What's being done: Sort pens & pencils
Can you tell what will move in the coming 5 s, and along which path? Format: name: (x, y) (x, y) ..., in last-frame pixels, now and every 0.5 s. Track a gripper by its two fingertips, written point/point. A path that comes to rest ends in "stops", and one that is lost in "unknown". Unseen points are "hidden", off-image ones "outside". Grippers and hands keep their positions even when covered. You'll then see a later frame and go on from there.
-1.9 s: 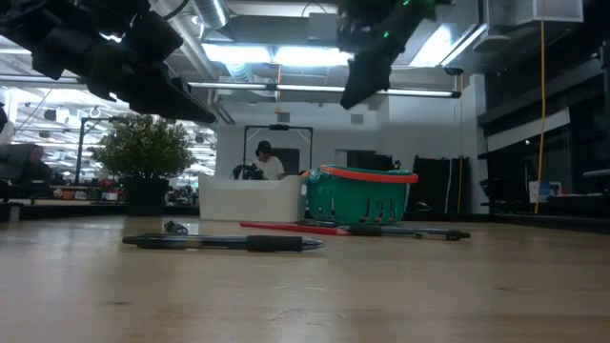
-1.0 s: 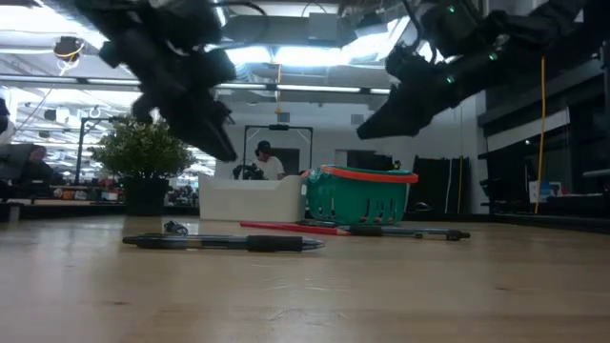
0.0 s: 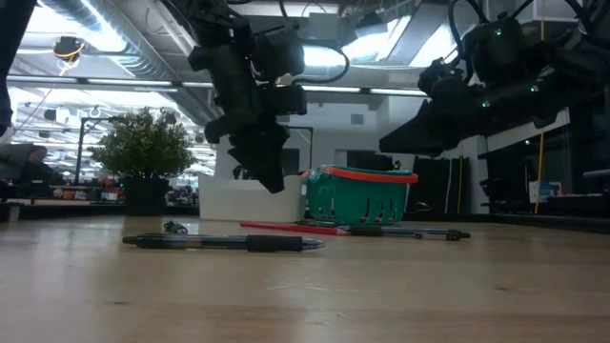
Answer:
red pencil: (293, 228) (293, 228) (293, 228) (293, 228) (290, 228) (285, 228) (279, 223) (281, 195) (297, 154) (310, 131) (319, 118)
robot's left gripper: (280, 190)/(275, 191) (275, 217)/(267, 219) (272, 226)/(263, 229) (265, 234)/(255, 237) (259, 237)/(252, 239) (255, 238)/(254, 239) (249, 225)/(248, 225) (259, 200)/(258, 200) (280, 157)/(279, 157) (296, 136)/(295, 136) (313, 117)/(313, 116)
robot's right gripper: (378, 145)/(378, 149) (378, 144)/(378, 148) (378, 144)/(378, 148) (378, 144)/(378, 148) (378, 144)/(378, 148) (378, 144)/(378, 148) (378, 144)/(378, 148) (380, 149)/(380, 154) (381, 150)/(380, 155) (376, 127)/(375, 133) (363, 119)/(364, 124)

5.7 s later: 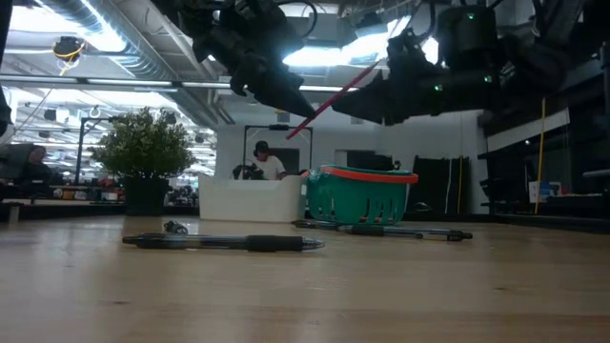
red pencil: (332, 100) (332, 100) (329, 99) (326, 96) (325, 95) (325, 95) (324, 99) (323, 102) (327, 101) (333, 99) (353, 91)
robot's left gripper: (314, 115)/(314, 115) (314, 115)/(314, 115) (315, 113)/(314, 113) (315, 112)/(314, 112) (315, 113)/(314, 112) (315, 113)/(314, 112) (314, 114)/(313, 113) (311, 116)/(311, 116) (311, 118)/(310, 118) (304, 116)/(302, 115) (281, 116)/(279, 116)
robot's right gripper: (330, 104)/(332, 108) (328, 99)/(329, 102) (328, 100)/(329, 101) (329, 96)/(329, 96) (328, 92)/(328, 96) (324, 86)/(325, 90) (310, 97)/(312, 100) (311, 101)/(313, 103) (313, 106)/(314, 106) (319, 103)/(319, 103) (342, 101)/(342, 101)

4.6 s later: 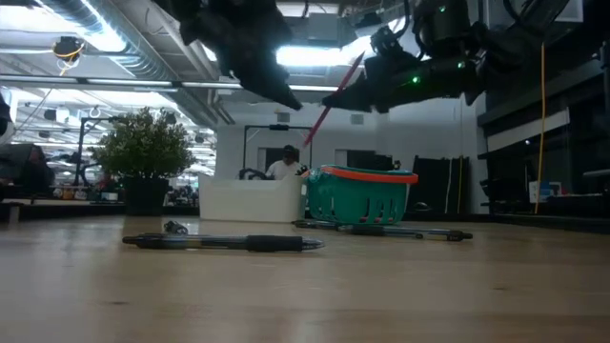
red pencil: (334, 99) (357, 90) (369, 101) (357, 131) (361, 181) (366, 206) (369, 213) stops
robot's left gripper: (299, 107)/(297, 106) (276, 120)/(274, 119) (257, 107)/(256, 107) (253, 113)/(253, 113) (254, 113)/(252, 113) (251, 117)/(251, 117) (251, 117)/(250, 117) (254, 110)/(254, 110) (223, 87)/(222, 87) (189, 68)/(189, 67) (186, 64)/(185, 63)
robot's right gripper: (323, 102)/(323, 102) (347, 95)/(347, 95) (361, 107)/(362, 107) (356, 146)/(357, 147) (364, 174)/(364, 174) (364, 197)/(366, 198) (353, 193)/(356, 194) (348, 155)/(350, 157) (332, 102)/(333, 105) (345, 85)/(346, 89) (368, 95)/(368, 103)

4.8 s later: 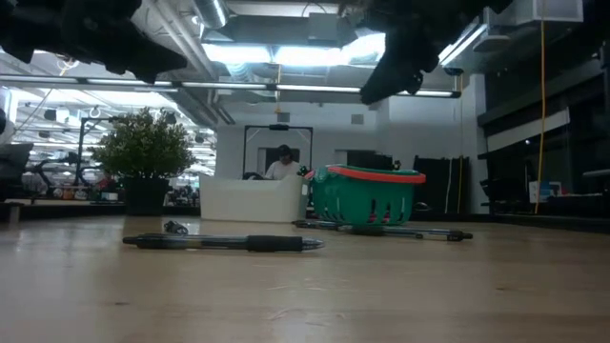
black pen: (405, 232) (405, 232) (405, 232) (405, 232) (405, 232) (405, 232) (403, 232) (379, 189) (348, 135) (318, 82) (294, 71)
robot's left gripper: (186, 63)/(185, 62) (185, 63)/(185, 62) (187, 67)/(186, 66) (188, 73)/(187, 73) (189, 76)/(189, 75) (193, 97)/(192, 96) (194, 104)/(193, 103) (194, 102)/(194, 102) (205, 77)/(205, 76) (205, 79)/(204, 78) (204, 76)/(203, 73)
robot's right gripper: (362, 97)/(362, 103) (387, 115)/(387, 124) (399, 174)/(398, 183) (410, 214)/(408, 217) (411, 251)/(409, 249) (408, 250)/(409, 250) (412, 251)/(413, 251) (402, 235)/(402, 235) (358, 153)/(358, 154) (311, 82)/(311, 83) (295, 77)/(294, 78)

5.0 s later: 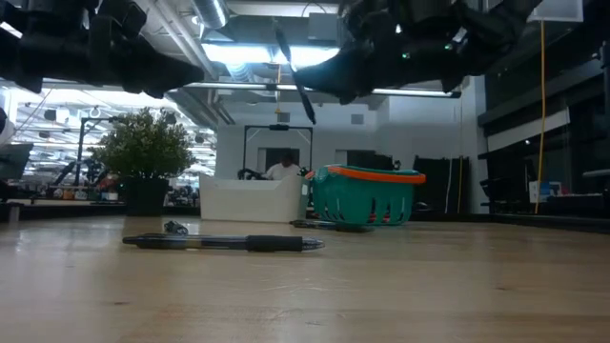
black pen: (294, 71) (248, 71) (234, 68) (234, 68) (235, 71) (236, 72) (237, 91) (243, 97) (249, 136) (249, 165) (250, 180)
robot's left gripper: (204, 76)/(203, 73) (205, 69)/(201, 64) (213, 74)/(210, 68) (238, 70)/(236, 65) (249, 72)/(247, 68) (249, 70)/(248, 70) (248, 88)/(248, 88) (251, 97)/(252, 97) (259, 138)/(259, 139) (250, 176)/(250, 176) (245, 191)/(244, 191)
robot's right gripper: (295, 77)/(294, 78) (250, 76)/(250, 78) (236, 74)/(235, 75) (236, 75)/(236, 76) (236, 78)/(236, 79) (237, 78)/(236, 81) (249, 86)/(248, 98) (279, 109)/(279, 121) (286, 121)/(285, 131) (296, 134)/(294, 143) (299, 137)/(297, 145)

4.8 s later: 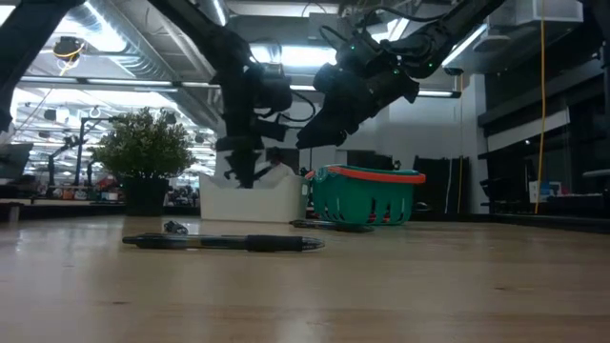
robot's left gripper: (248, 190)/(248, 191) (254, 189)/(253, 190) (261, 171)/(260, 171) (267, 88)/(264, 84) (232, 60)/(227, 56) (223, 75)/(218, 71) (216, 86)/(210, 82) (215, 89)/(209, 85) (216, 92)/(210, 89) (214, 100)/(208, 97) (213, 100)/(208, 97)
robot's right gripper: (298, 137)/(297, 145) (300, 139)/(299, 147) (304, 142)/(303, 150) (311, 105)/(307, 117) (335, 91)/(332, 102) (344, 103)/(341, 113) (356, 97)/(346, 112) (348, 114)/(347, 130) (344, 163)/(347, 170) (324, 204)/(328, 207) (328, 213)/(333, 216)

